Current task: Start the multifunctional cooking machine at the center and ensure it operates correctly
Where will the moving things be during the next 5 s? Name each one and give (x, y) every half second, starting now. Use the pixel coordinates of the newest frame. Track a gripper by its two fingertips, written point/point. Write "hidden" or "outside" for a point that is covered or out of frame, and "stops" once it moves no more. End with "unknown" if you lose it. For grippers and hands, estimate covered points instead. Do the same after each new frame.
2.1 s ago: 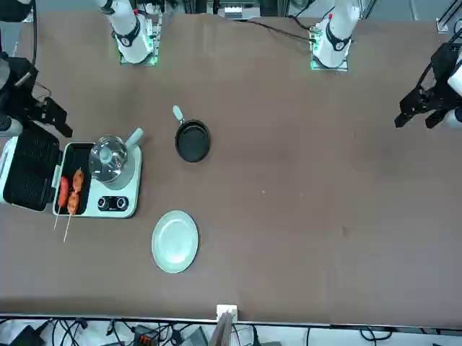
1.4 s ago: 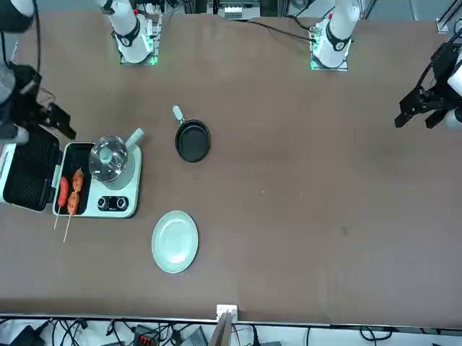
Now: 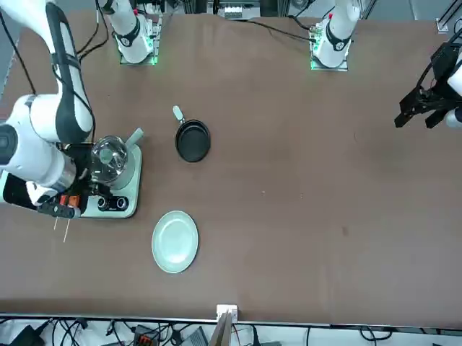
left gripper: (111, 197)/(100, 190) (115, 206)/(106, 196) (121, 211)/(114, 199) (124, 211)/(118, 199) (125, 211)/(119, 199) (125, 210)/(120, 199) (126, 210)/(121, 199) (126, 210)/(121, 199) (127, 208)/(122, 200) (128, 206)/(123, 201) (129, 205)/(122, 202)

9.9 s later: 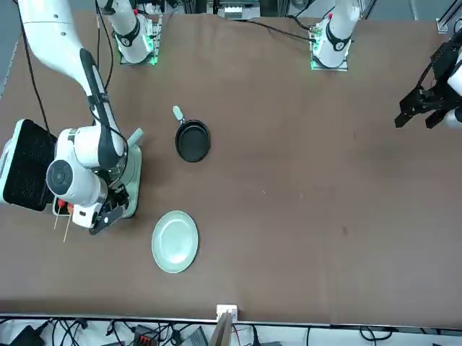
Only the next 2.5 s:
left gripper: (126, 197)/(121, 207) (112, 187)/(102, 197) (97, 178)/(84, 188) (84, 162)/(67, 170) (73, 141)/(50, 143) (65, 125)/(37, 123)

